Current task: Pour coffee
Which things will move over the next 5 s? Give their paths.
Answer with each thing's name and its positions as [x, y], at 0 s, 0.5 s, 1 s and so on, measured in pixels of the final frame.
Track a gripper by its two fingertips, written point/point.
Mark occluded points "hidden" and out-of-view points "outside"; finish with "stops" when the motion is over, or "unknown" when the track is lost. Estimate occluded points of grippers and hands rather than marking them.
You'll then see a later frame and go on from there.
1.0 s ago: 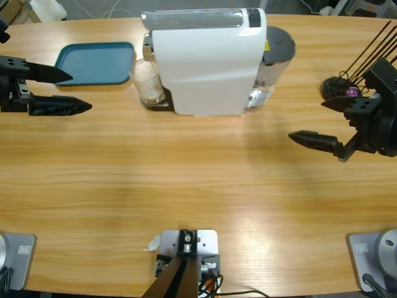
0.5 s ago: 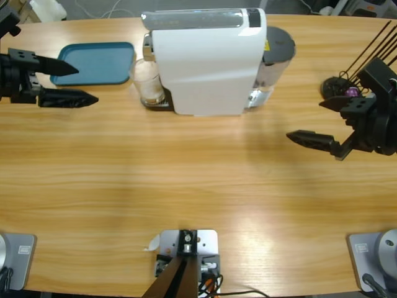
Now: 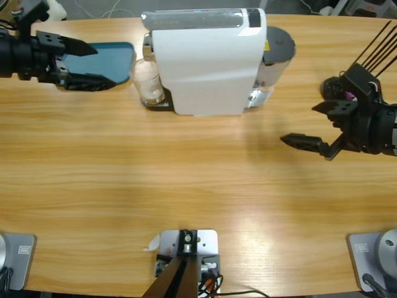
clear glass cup: [148, 82] [148, 82] [148, 82] [148, 82] [148, 82] [149, 82] [145, 82] [92, 52] [65, 48] [75, 52] [81, 53]
robot's left gripper: [83, 48]/[99, 80] [109, 46]/[121, 78] [122, 51]/[133, 80] [133, 51]/[143, 80] [139, 59]/[146, 81] [143, 70]/[143, 70] [138, 70]/[138, 70] [88, 38]/[88, 38] [52, 32]/[52, 32] [67, 39]/[67, 39] [61, 38]/[85, 41]
robot's right gripper: [293, 140]/[323, 110] [290, 140]/[319, 111] [288, 142]/[317, 113] [286, 145]/[314, 116] [285, 145]/[314, 117] [285, 145]/[314, 117] [285, 145]/[314, 117] [285, 145]/[314, 117] [283, 147]/[310, 120] [280, 150]/[307, 123] [280, 149]/[307, 122]

